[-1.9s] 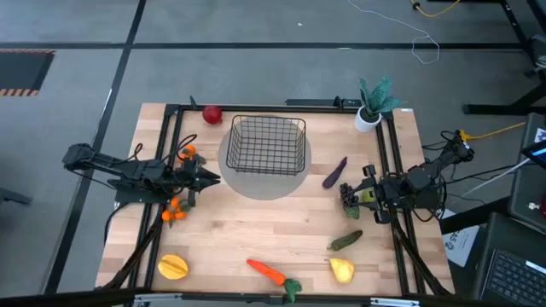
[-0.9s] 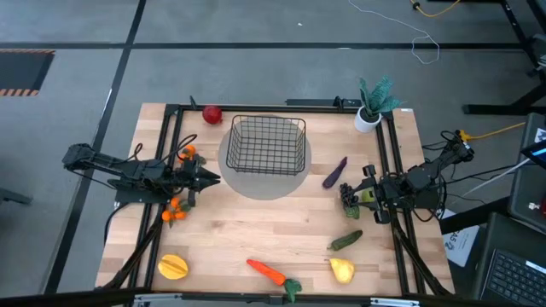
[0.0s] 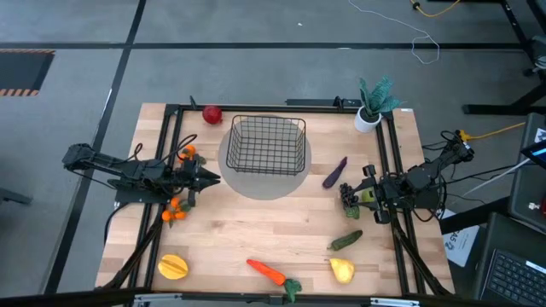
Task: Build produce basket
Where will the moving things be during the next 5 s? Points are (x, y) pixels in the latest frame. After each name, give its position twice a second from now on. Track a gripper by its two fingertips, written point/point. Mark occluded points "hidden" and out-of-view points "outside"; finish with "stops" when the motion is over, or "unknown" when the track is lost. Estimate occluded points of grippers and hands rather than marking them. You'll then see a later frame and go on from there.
robot's left gripper: (221, 177)/(221, 181) (221, 177)/(221, 181) (221, 177)/(221, 181) (221, 177)/(221, 181) (221, 177)/(221, 181) (221, 177)/(221, 181) (221, 177)/(221, 181) (220, 173)/(221, 177) (219, 167)/(220, 170) stops
robot's right gripper: (351, 204)/(348, 194) (351, 204)/(348, 194) (351, 204)/(348, 194) (351, 204)/(348, 194) (352, 203)/(348, 194) (353, 206)/(348, 199) (349, 194)/(346, 186) (348, 192)/(346, 184) (345, 199)/(343, 191) (372, 203)/(365, 193) (357, 187)/(357, 176)

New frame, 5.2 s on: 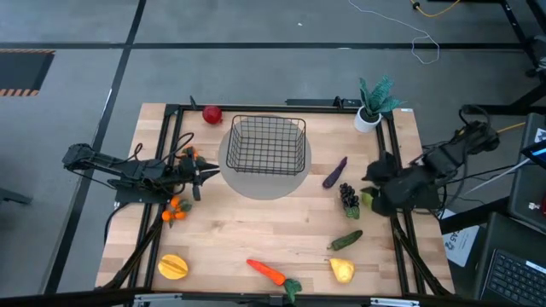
dark grape bunch: (350, 200) (350, 200) hidden hidden hidden hidden hidden (332, 182) (325, 168) (313, 153) (295, 148)
robot's right gripper: (361, 193)/(362, 183) (351, 196)/(353, 187) (346, 203)/(348, 194) (344, 204)/(346, 196) (346, 200)/(348, 194) (345, 193)/(345, 193) (343, 183)/(343, 183) (337, 172)/(337, 172) (332, 153)/(332, 153) (329, 116)/(329, 116) (295, 115)/(295, 115)

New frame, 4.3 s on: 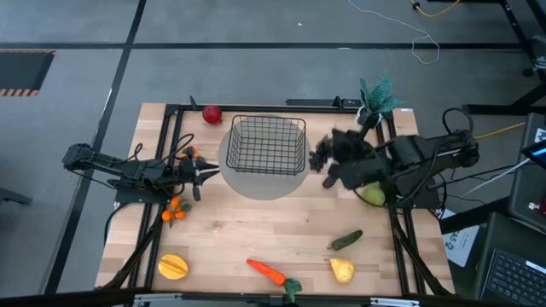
dark grape bunch: (320, 155) (302, 150) (285, 144) (273, 136) (271, 131) (269, 124) (272, 118) (273, 118) (274, 118) (276, 125) (279, 137)
robot's right gripper: (333, 130)/(333, 130) (306, 116)/(306, 116) (282, 116)/(282, 116) (276, 110)/(276, 110) (276, 104)/(276, 104) (261, 102)/(261, 102) (263, 100)/(263, 100) stops

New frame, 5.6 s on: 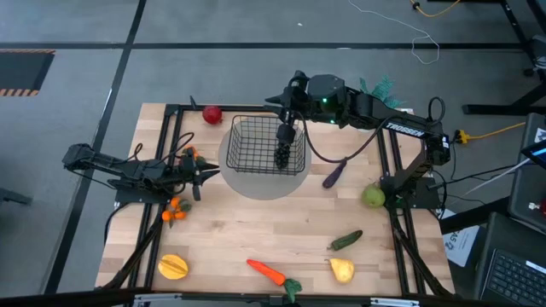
robot's right gripper: (263, 106)/(265, 101) (263, 106)/(265, 101) (264, 108)/(266, 103) (274, 117)/(275, 112) (313, 159)/(312, 154) (350, 185)/(350, 180) (352, 184)/(354, 179) (352, 191)/(354, 187) (347, 189)/(349, 185) stops

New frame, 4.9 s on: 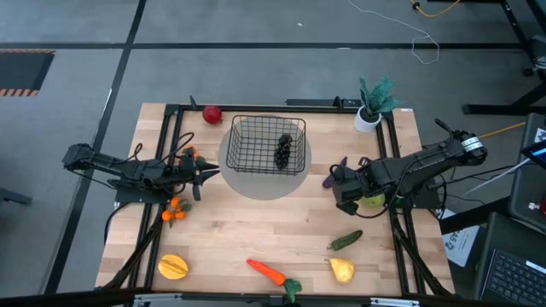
purple eggplant: (334, 173) (334, 173) (334, 173) hidden hidden (334, 173) hidden (343, 159) (316, 147) (289, 134) (271, 136)
robot's right gripper: (347, 189)/(349, 185) (347, 189)/(349, 185) (343, 185)/(344, 181) (340, 184)/(341, 175) (339, 184)/(333, 173) (341, 185)/(335, 175) (348, 184)/(345, 179) (340, 169)/(338, 164) (323, 152)/(324, 146) (273, 148)/(274, 140) (265, 139)/(266, 132)

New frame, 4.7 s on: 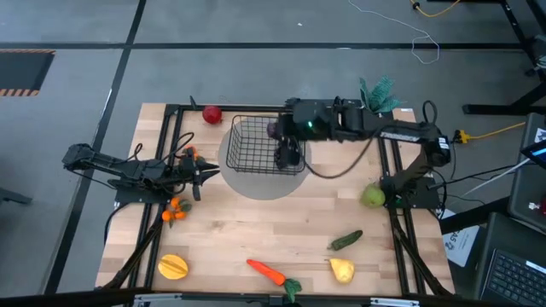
purple eggplant: (278, 130) (267, 140) (255, 151) (246, 159) stops
robot's right gripper: (269, 137)/(271, 129) (263, 141)/(264, 134) (260, 145)/(262, 133) (263, 134)/(269, 118) (293, 127)/(300, 111) (313, 151)/(321, 136) (336, 177)/(344, 163) (339, 208)/(346, 194) (347, 241)/(348, 226) stops

